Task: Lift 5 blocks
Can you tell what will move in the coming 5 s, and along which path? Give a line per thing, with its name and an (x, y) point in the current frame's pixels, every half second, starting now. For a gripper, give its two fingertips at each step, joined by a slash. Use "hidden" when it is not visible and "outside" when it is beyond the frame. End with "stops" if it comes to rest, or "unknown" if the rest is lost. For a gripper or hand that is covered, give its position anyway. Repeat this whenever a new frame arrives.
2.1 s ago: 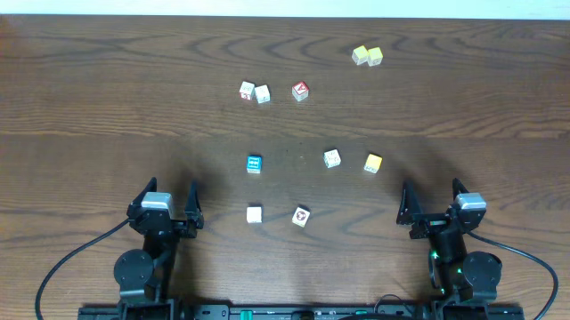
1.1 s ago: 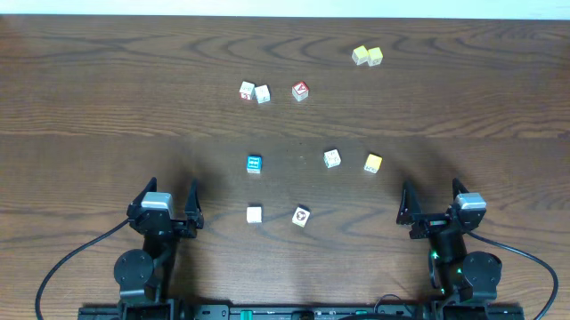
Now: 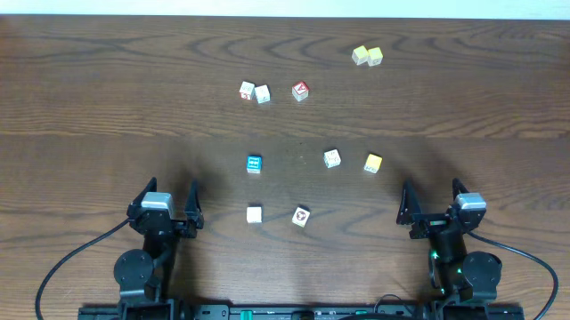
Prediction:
robot's left gripper: (157, 181)/(193, 182) (157, 181)/(193, 182) (157, 181)/(193, 182) (157, 181)/(193, 182) (157, 181)/(193, 182) (157, 181)/(193, 182) (157, 181)/(193, 182) (157, 181)/(193, 182) (194, 175)/(225, 193) (182, 162)/(217, 181) (214, 135)/(238, 150)

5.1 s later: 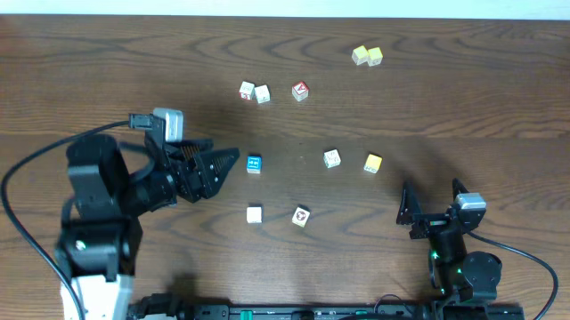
white block: (254, 214) (254, 214) (254, 214) (254, 214) hidden hidden (248, 210) (244, 206) stops
blue block: (254, 164) (254, 164) (254, 164) (254, 164) hidden hidden hidden (254, 164) (254, 164) (255, 164) (271, 167)
robot's left gripper: (210, 143)/(235, 150) (173, 175)/(206, 166) (215, 218)/(247, 216) (222, 209)/(256, 209) (234, 215)/(260, 214) (244, 217)/(261, 216) (232, 195)/(246, 194) (215, 166)/(238, 160) (227, 154)/(234, 152) (243, 161)/(244, 161) (261, 166)/(262, 165)
robot's right gripper: (406, 182)/(451, 180) (397, 184)/(428, 177) (397, 184)/(428, 180) (389, 154)/(428, 155) (378, 154)/(413, 156) (379, 155)/(414, 157) (380, 158)/(416, 160) (382, 160)/(420, 162) stops

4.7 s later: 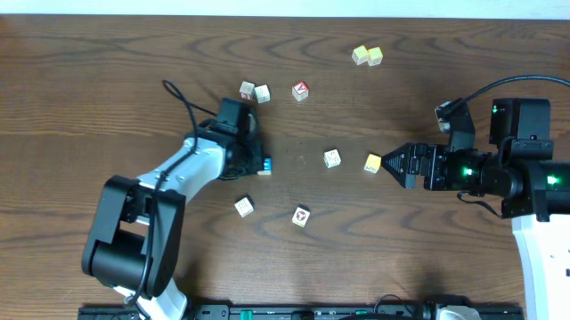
blue block: (265, 166) (275, 168) (285, 169) stops
robot's left gripper: (254, 164)/(255, 164) (269, 169)/(271, 169) (255, 162)/(261, 161) (224, 208)/(254, 195) (227, 212)/(253, 195) (231, 213)/(244, 203) (230, 216)/(242, 207) (237, 198)/(248, 194) (245, 165)/(257, 164) (252, 171)/(263, 171) (253, 172)/(271, 173)

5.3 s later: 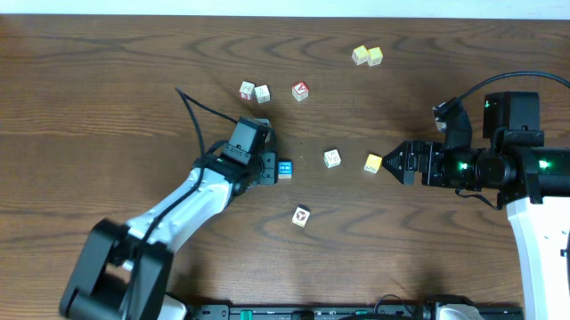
white block: (332, 158) (332, 158) (332, 158) (332, 158) (328, 161) (319, 167) (322, 167) (332, 164) stops
robot's left gripper: (254, 163)/(274, 163) (190, 155)/(219, 145) (169, 198)/(202, 181) (169, 203)/(202, 186) stops
robot's right gripper: (384, 161)/(422, 166) (365, 159)/(405, 160) (324, 139)/(355, 135) (315, 162)/(339, 154) (322, 166)/(336, 163) (309, 173)/(320, 172) (317, 170)/(326, 171) (328, 169)/(342, 169) (328, 170)/(346, 171) (338, 135)/(378, 139) (364, 140)/(409, 145)

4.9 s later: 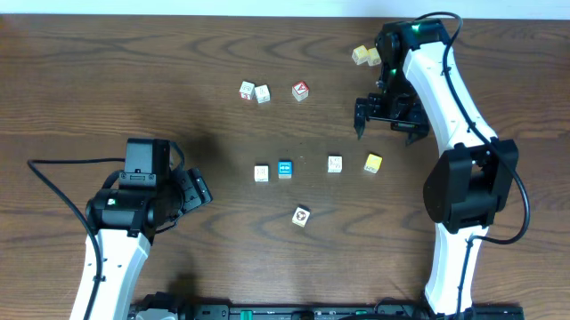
yellow block: (373, 163) (373, 163) (373, 163) hidden hidden hidden (362, 160) (362, 160) (362, 160) (362, 160) hidden
robot's right gripper: (361, 138)/(405, 144) (375, 151)/(422, 156) (362, 148)/(393, 154) (360, 158)/(386, 166) (365, 165)/(386, 171) (361, 164)/(374, 168) (356, 158)/(371, 162) (361, 151)/(380, 151) (352, 152)/(370, 149) (353, 159)/(369, 154) (355, 164)/(369, 159)

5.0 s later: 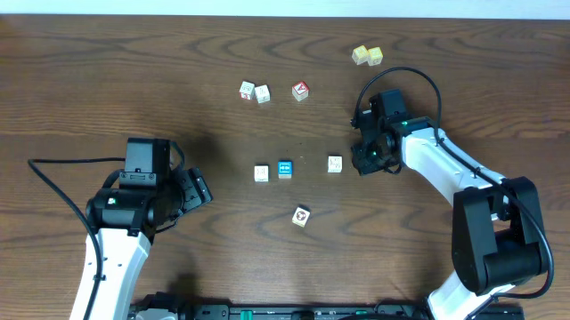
robot's right gripper: (355, 164)/(369, 159) (355, 158)/(370, 152) (354, 154)/(370, 147) (353, 157)/(367, 151) (359, 162)/(367, 160) (360, 165)/(369, 165) (359, 160)/(368, 161) (358, 165)/(369, 165) (356, 157)/(372, 158) (357, 167)/(375, 168) (360, 166)/(369, 167)

